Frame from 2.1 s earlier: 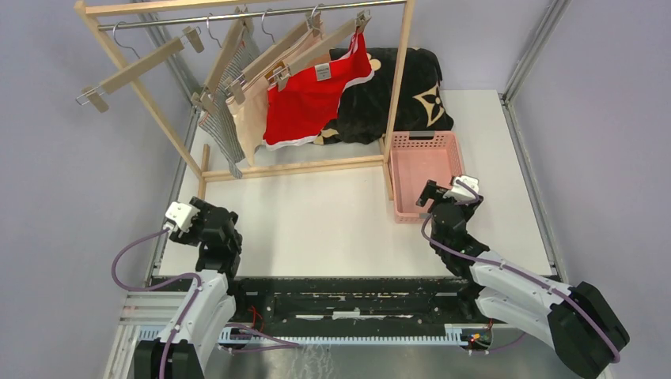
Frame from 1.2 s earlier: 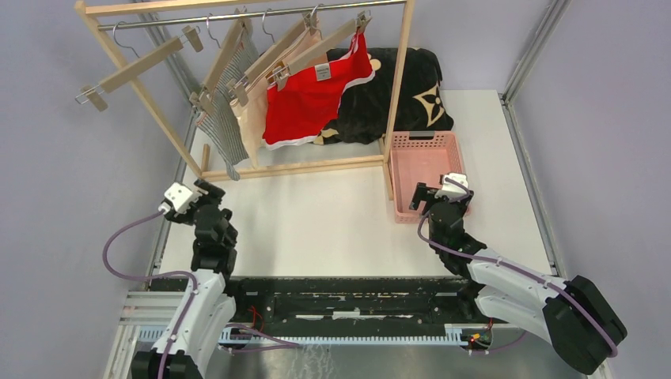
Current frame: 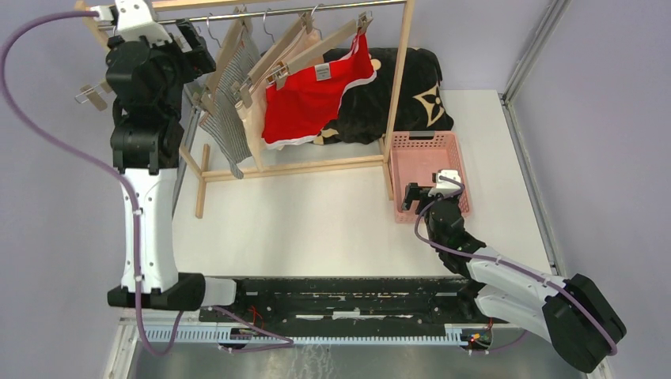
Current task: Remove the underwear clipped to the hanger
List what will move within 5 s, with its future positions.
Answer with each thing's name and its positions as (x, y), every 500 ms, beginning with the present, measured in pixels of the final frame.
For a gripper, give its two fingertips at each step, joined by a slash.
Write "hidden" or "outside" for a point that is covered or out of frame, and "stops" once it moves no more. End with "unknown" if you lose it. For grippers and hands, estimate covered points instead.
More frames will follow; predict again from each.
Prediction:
grey striped underwear: (228, 112) (228, 113) (228, 113) (229, 112) (230, 107) (233, 97) (234, 91) (234, 83) (234, 80) (234, 112) (244, 173)
wooden clip hanger: (221, 61) (221, 61) (222, 61) (222, 60) (221, 59) (219, 57) (218, 56) (216, 55) (211, 55) (212, 89) (227, 148)
robot's left gripper: (161, 49)/(201, 39) (172, 57)/(205, 52) (185, 64)/(210, 62) (199, 64)/(218, 64) (210, 65)/(217, 65) (217, 71)/(218, 71) (217, 70)/(218, 70) (216, 61)/(217, 61) (214, 63)/(215, 63) (209, 87)/(210, 87) (228, 160)/(229, 160)

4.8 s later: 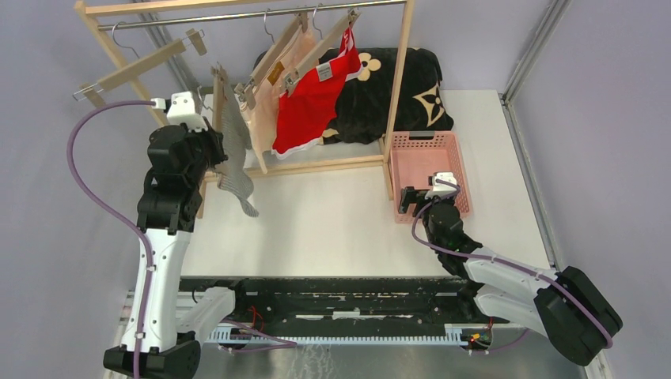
grey striped underwear: (235, 153) (261, 206) (294, 230) (320, 222) (330, 225) (328, 214) (330, 214) (329, 214) (327, 213) (331, 202) (335, 197)
wooden clip hanger: (218, 122) (243, 188) (277, 209) (300, 207) (309, 207) (311, 193) (311, 192) (311, 193) (310, 194) (315, 177) (319, 170)
robot's left gripper: (219, 134)/(220, 134) (243, 189)/(244, 190) (271, 219)/(272, 219) (289, 220)/(290, 221) (292, 223)/(292, 224) (295, 204)/(295, 205) (295, 203)/(295, 204) (294, 207)/(294, 207) (294, 205)/(294, 206) (298, 187)/(298, 188) (301, 178)/(301, 179)
robot's right gripper: (403, 188)/(432, 187) (391, 185)/(419, 181) (368, 163)/(394, 150) (353, 161)/(374, 138) (374, 173)/(391, 139) (351, 174)/(361, 142) (347, 170)/(354, 140) (344, 166)/(352, 138) (339, 160)/(341, 151) (343, 150)/(346, 140) (348, 145)/(351, 135)

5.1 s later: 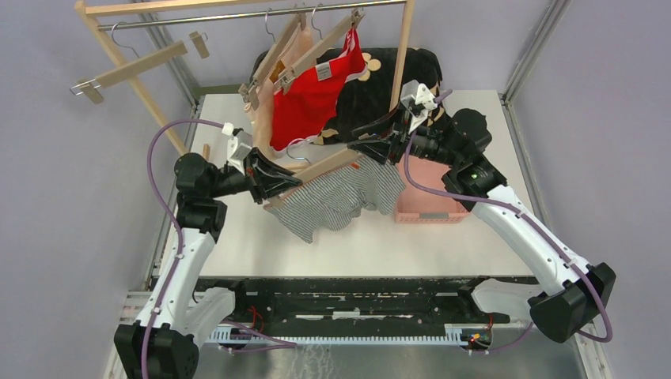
grey striped underwear: (335, 196) (332, 193) (335, 188) (333, 184) (337, 184) (338, 185) (320, 201) (276, 230) (318, 216) (319, 226) (334, 220)
wooden clip hanger: (320, 169) (320, 163) (315, 160) (315, 157) (316, 156) (318, 158) (320, 160) (319, 158) (323, 145) (337, 143) (347, 141)
robot's left gripper: (300, 177)/(301, 178) (299, 173)/(299, 174) (294, 170)/(294, 171) (294, 168)/(294, 169) (296, 167)/(297, 168) (299, 170)/(299, 171) (300, 172)/(301, 173) (300, 170)/(300, 171) (304, 163)/(304, 164) (322, 161)/(322, 162) (330, 160)/(330, 161)
robot's right gripper: (348, 144)/(351, 134) (347, 155)/(351, 132) (360, 143)/(359, 130) (361, 137)/(358, 118) (350, 140)/(346, 124) (351, 142)/(347, 125) (351, 134)/(350, 130) (353, 145)/(354, 117) (351, 150)/(355, 126) (348, 147)/(347, 122) (345, 136)/(344, 125)

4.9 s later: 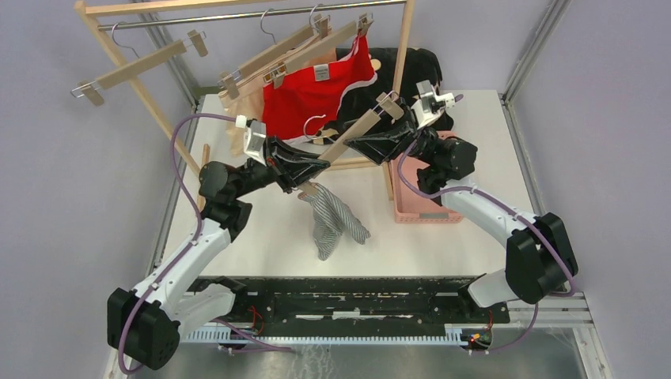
grey striped underwear: (334, 220) (331, 221) (330, 221) (331, 217) (336, 225) (340, 234) stops
robot's left gripper: (329, 160)/(329, 161) (330, 160)/(330, 163) (317, 156)/(324, 168) (315, 165)/(321, 172) (324, 174)/(326, 180) (317, 166)/(325, 182) (324, 167)/(327, 173) (322, 165)/(325, 171) (313, 165)/(316, 171) (317, 166)/(321, 174) (322, 174)/(324, 180)
robot's right gripper: (346, 139)/(345, 123) (344, 132)/(343, 130) (347, 134)/(347, 132) (346, 134)/(346, 132) (346, 134)/(346, 132) (347, 133)/(347, 131) (347, 134)/(347, 131) (347, 136)/(347, 128) (345, 139)/(345, 139) (347, 140)/(347, 140) (346, 146)/(346, 146)

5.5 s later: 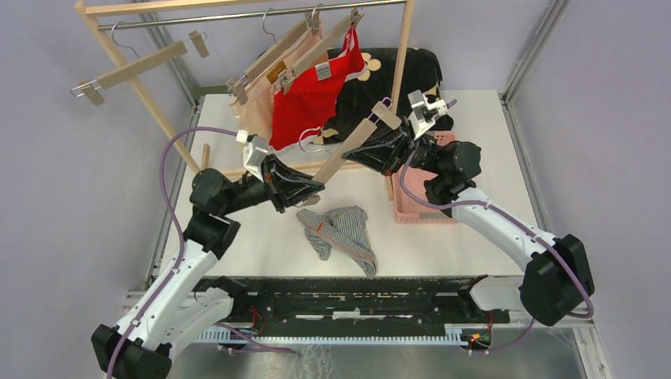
grey striped underwear: (340, 235) (340, 235) (340, 235) (340, 235) (338, 232) (343, 220) (382, 178) (405, 155) (407, 157) (410, 162) (412, 167)
wooden clip hanger: (346, 150) (331, 144) (282, 148) (227, 162) (193, 169) (193, 153) (199, 111) (225, 84) (208, 66) (205, 59) (205, 59)
robot's left gripper: (324, 183)/(324, 183) (318, 183)/(318, 183) (272, 176)/(272, 176) (218, 204)/(218, 204) (192, 208)/(193, 208) (203, 184)/(203, 184) (191, 141)/(191, 141) (216, 119)/(216, 119) (197, 106)/(197, 106) (202, 89)/(202, 89) (198, 91)/(198, 91)
robot's right gripper: (344, 150)/(344, 150) (342, 165)/(342, 145) (354, 206)/(366, 189) (346, 235)/(360, 222) (346, 227)/(350, 225) (345, 204)/(345, 204) (383, 155)/(383, 155) (423, 142)/(423, 142) (424, 144)/(424, 144) (429, 142)/(429, 142) (428, 154)/(428, 154)

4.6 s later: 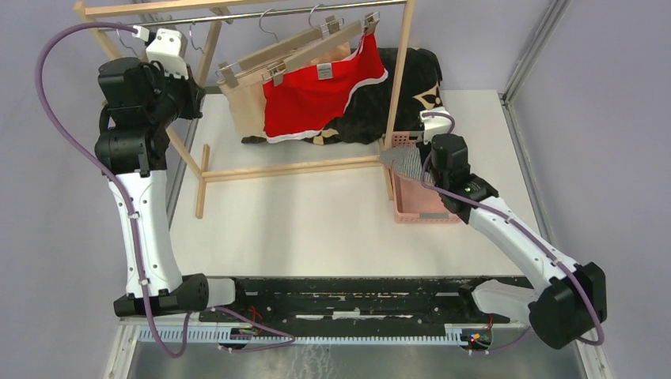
grey striped underwear: (411, 163) (413, 169) (414, 170) (419, 172) (424, 175) stops
wooden clip hanger: (206, 59) (204, 59) (202, 63) (198, 64) (191, 59) (188, 58) (188, 64) (189, 65) stops
robot's left gripper: (201, 89)/(201, 89) (199, 91)/(199, 91) (202, 102)/(202, 102) (195, 95)/(195, 95) (188, 84)/(188, 84) (184, 85)/(184, 85) (162, 84)/(191, 84) (143, 80)/(186, 80) (158, 63)/(193, 73) (196, 48)/(221, 56) (240, 44)/(267, 52)
robot's right gripper: (430, 146)/(430, 146) (427, 153)/(427, 153) (426, 156)/(426, 156) (449, 159)/(449, 159) (439, 166)/(439, 166) (426, 168)/(435, 168) (427, 163)/(439, 163) (430, 159)/(442, 160) stops

